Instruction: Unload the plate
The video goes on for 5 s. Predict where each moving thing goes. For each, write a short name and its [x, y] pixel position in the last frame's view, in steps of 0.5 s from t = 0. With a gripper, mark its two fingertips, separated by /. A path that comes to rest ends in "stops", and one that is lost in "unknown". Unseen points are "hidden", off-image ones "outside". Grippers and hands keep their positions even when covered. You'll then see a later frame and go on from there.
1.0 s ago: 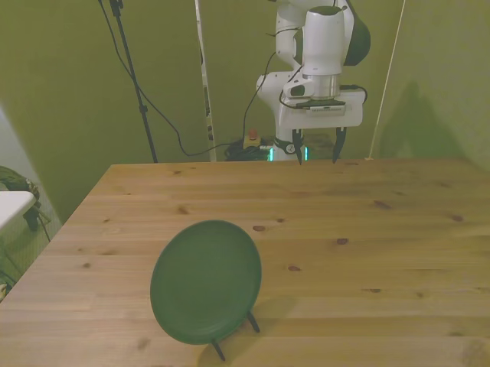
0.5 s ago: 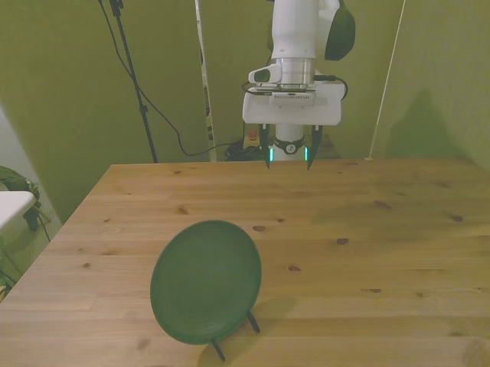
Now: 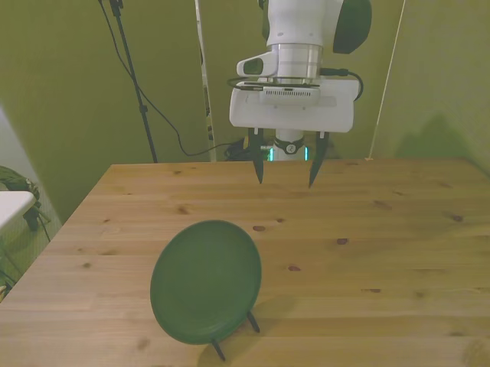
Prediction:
green plate: [206, 282] [206, 282] [206, 282] [206, 282] [206, 282] [206, 282] [206, 282] [211, 282] [235, 276] [268, 243] [298, 173]
black wire plate stand: [216, 307] [216, 307] [216, 307] [216, 307] [216, 307] [216, 307] [216, 308] [222, 307] [246, 301] stops
gripper: [255, 185]/[298, 189] [242, 185]/[288, 194] [213, 195]/[259, 215] [197, 198]/[239, 223] [190, 203]/[230, 230] [187, 210]/[228, 236] [189, 211]/[229, 236] [201, 220]/[210, 226] [208, 221]/[208, 221] [244, 184]/[244, 184] [292, 116]/[292, 116]

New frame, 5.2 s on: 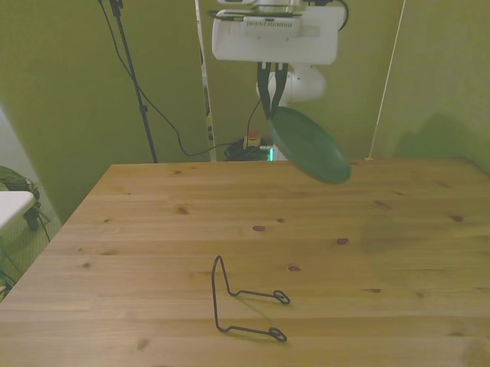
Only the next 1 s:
green plate: [310, 145] [297, 173] [283, 201]
gripper: [271, 114]/[271, 114] [243, 166]/[243, 166] [241, 193]/[241, 193]

